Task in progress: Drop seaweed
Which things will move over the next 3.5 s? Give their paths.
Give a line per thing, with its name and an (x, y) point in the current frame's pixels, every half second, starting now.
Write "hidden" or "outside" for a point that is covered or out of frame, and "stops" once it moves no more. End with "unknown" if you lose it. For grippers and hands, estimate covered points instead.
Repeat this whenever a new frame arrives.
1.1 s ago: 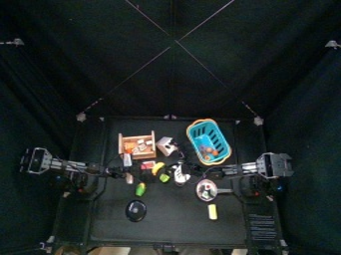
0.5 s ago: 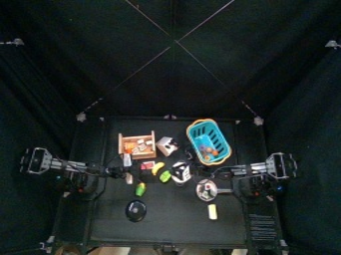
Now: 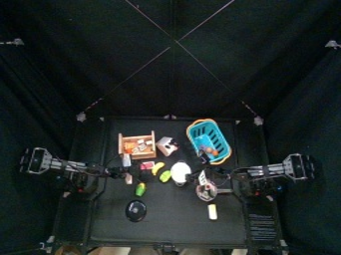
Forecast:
robot's right gripper: (192, 177) (195, 175) (194, 174) (192, 170) (203, 147) (209, 140) (208, 138) (205, 137)

